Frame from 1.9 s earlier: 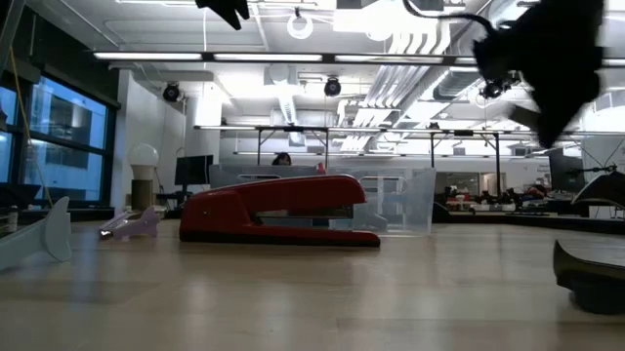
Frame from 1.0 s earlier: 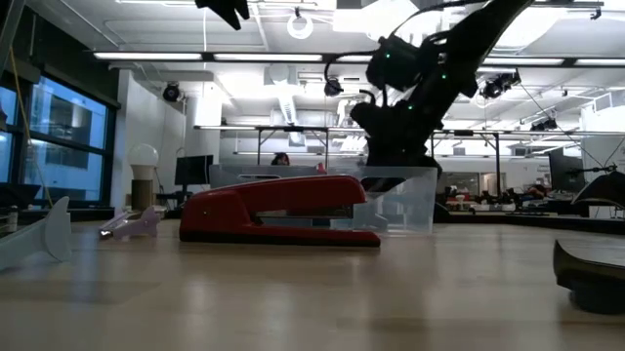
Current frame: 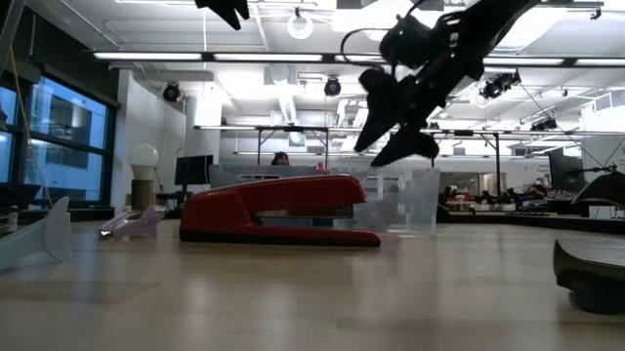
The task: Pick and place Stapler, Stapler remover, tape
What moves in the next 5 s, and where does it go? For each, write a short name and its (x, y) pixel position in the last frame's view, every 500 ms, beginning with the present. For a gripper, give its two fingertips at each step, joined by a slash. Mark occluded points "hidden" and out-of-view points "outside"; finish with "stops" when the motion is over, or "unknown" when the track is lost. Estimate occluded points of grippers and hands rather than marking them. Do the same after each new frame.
robot's left gripper: (239, 30)/(247, 21) (241, 28)/(248, 17) (241, 28)/(248, 16) (240, 29)/(248, 18) (238, 33)/(247, 22) (199, 81)/(208, 76) (136, 128)/(154, 124) (139, 170)/(166, 161) (133, 193)/(172, 181) (112, 194)/(156, 182) (106, 207)/(152, 198)
robot's right gripper: (355, 153)/(369, 168) (387, 112)/(399, 129) (403, 86)/(414, 106) (419, 64)/(427, 86) (444, 61)/(450, 81) (459, 57)/(463, 76) (460, 49)/(464, 69) stops

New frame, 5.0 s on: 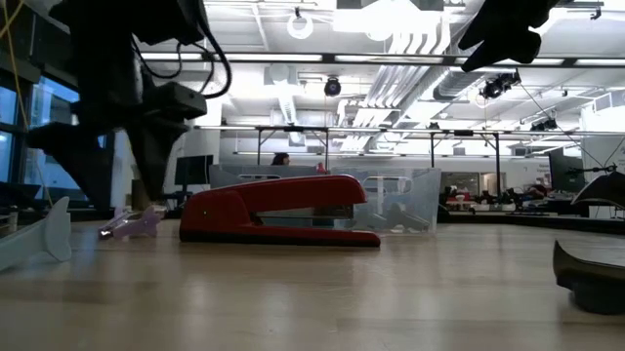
purple staple remover: (130, 224) (130, 224) (126, 224) (141, 205) (183, 157) (231, 113) (299, 102) (344, 139) (370, 176) (366, 194) (366, 211)
robot's left gripper: (106, 207)/(152, 198) (107, 234)/(153, 231) (130, 229)/(160, 227) (126, 229)/(138, 229) (136, 207)/(148, 204) (249, 112)/(257, 104) (304, 99)/(311, 91) (347, 132)/(353, 126) (373, 172)/(379, 169) (369, 195)/(375, 193) (367, 188)/(381, 184)

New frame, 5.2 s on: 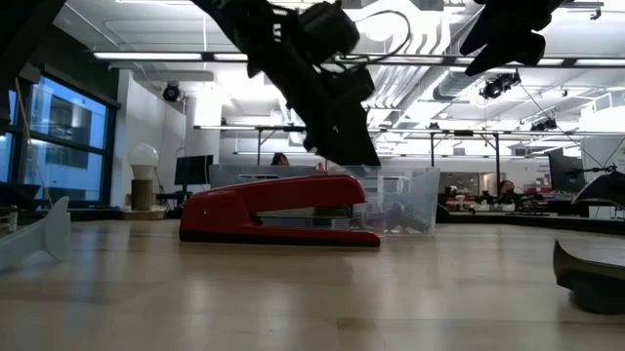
black metal staple remover: (603, 249) (603, 249) (603, 249) (603, 249) (603, 249) (603, 249) (592, 243) (583, 240) (541, 189) (463, 103) (421, 94)
robot's left gripper: (362, 173)/(376, 169) (319, 129)/(330, 117) (264, 79)/(272, 64) (214, 47)/(213, 27) (199, 20)/outside (196, 20)/outside (192, 23)/outside (192, 23)/outside (193, 22)/outside (195, 22)/outside (195, 22)/outside
robot's right gripper: (462, 56)/(467, 74) (464, 50)/(469, 72) (479, 35)/(479, 65) outside/(542, 66) outside outside outside/(579, 263) (598, 239)/(585, 250) (574, 199)/(568, 210) (447, 74)/(447, 84) (426, 88)/(426, 93)

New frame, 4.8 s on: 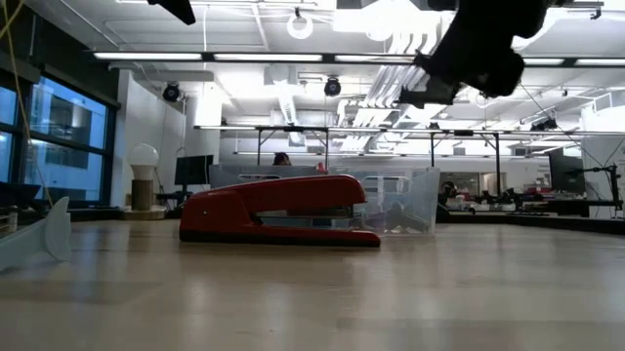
black metal staple remover: (430, 84) (407, 109) (394, 138) (391, 166) (388, 177) (391, 205) stops
robot's left gripper: (195, 22)/outside (198, 21)/outside (201, 23)/outside (201, 25)/outside (199, 25)/outside (198, 24)/outside (190, 29)/outside (139, 69)/(147, 50) (112, 107)/(36, 73) (91, 145)/outside (93, 148)/outside
robot's right gripper: (430, 76)/(430, 83) (411, 107)/(410, 111) (398, 140)/(396, 140) (391, 166)/(390, 166) (387, 180)/(387, 180) (391, 181)/(390, 183) (389, 152)/(391, 156) (408, 113)/(411, 122) (435, 92)/(435, 108) (449, 78)/(450, 98) (463, 68)/(465, 91)

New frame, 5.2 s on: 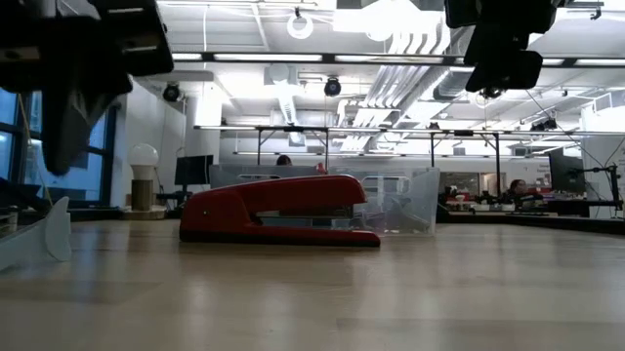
pale blue staple remover: (31, 237) (34, 238) (37, 239) (33, 236) (28, 233) (85, 186) (182, 108) (279, 31) hidden hidden hidden
robot's left gripper: (56, 166)/outside (73, 227)/outside (84, 241)/outside (46, 257)/outside (44, 259)/outside (61, 248)/(23, 257) (158, 192)/(132, 201) (308, 39)/(304, 38) outside outside outside
robot's right gripper: (466, 66)/(468, 89) (464, 66)/(466, 89) (461, 67)/(464, 90) (460, 67)/(464, 90) (460, 67)/(464, 90) (460, 67)/(464, 90) (466, 65)/(464, 88) (476, 59)/(464, 81) (403, 2)/(396, 24) (394, 15)/(390, 31) outside

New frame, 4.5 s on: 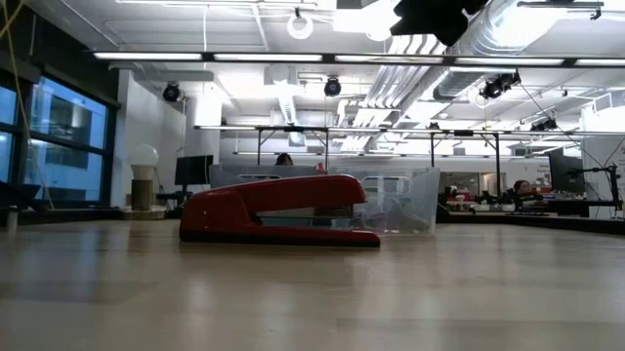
robot's right gripper: (394, 15)/(390, 31) outside outside outside outside outside outside outside outside (371, 1)/(372, 10) (379, 107)/(381, 112)

